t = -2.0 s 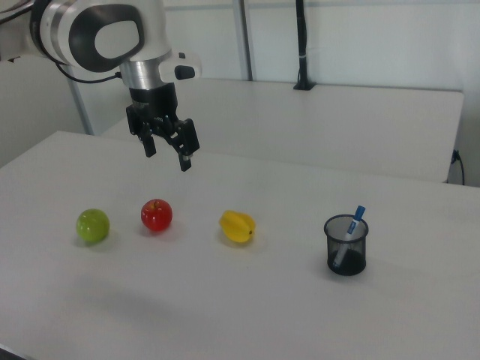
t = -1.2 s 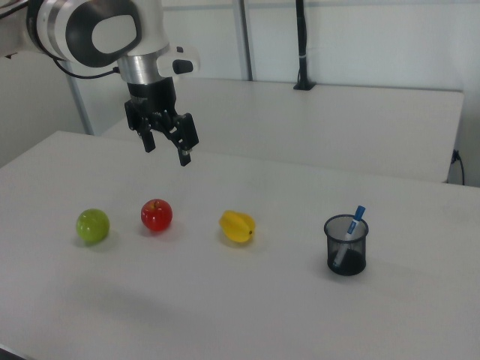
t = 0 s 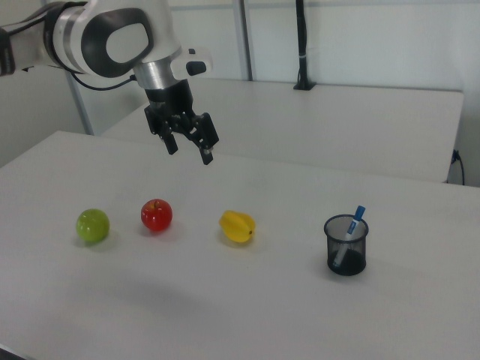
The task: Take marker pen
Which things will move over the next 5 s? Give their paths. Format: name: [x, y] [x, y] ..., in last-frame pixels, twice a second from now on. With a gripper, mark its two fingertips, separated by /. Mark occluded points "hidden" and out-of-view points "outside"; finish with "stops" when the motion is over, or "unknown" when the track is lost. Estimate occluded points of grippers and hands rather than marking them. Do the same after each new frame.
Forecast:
blue and white marker pen: [349, 237] [349, 237] [349, 237] [349, 237] [349, 237] [349, 237] [349, 237] [349, 237] [350, 235] [351, 231] [348, 190]
gripper: [208, 162]/[176, 154] [257, 171]/[226, 162] [303, 189]/[273, 178] [332, 202]/[301, 188] [353, 208]/[323, 193] [378, 215]/[349, 198] [383, 221]/[359, 206] [377, 216]/[354, 202] [369, 211]/[364, 208] [369, 209]/[364, 206] [376, 167]/[370, 164]

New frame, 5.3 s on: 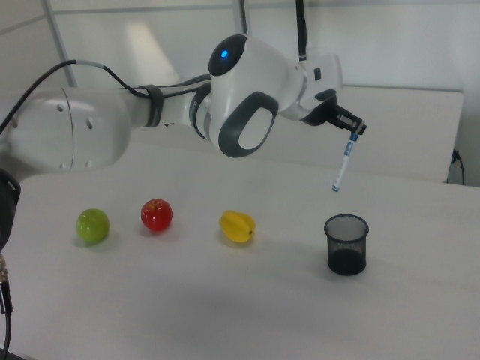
blue and white marker pen: [346, 159] [282, 173] [217, 186] [187, 205] [163, 224] [160, 241] [157, 257] [155, 268] stops
gripper: [364, 131]/[358, 129] [296, 136]/[291, 134] [241, 160]/[236, 158] [200, 183]/[195, 180] [185, 202]/[180, 200] [177, 227]/[171, 225] [175, 247]/[169, 245] [179, 251]/[168, 247] [183, 250]/[165, 244] [195, 219]/[166, 210] [192, 190]/[162, 180]

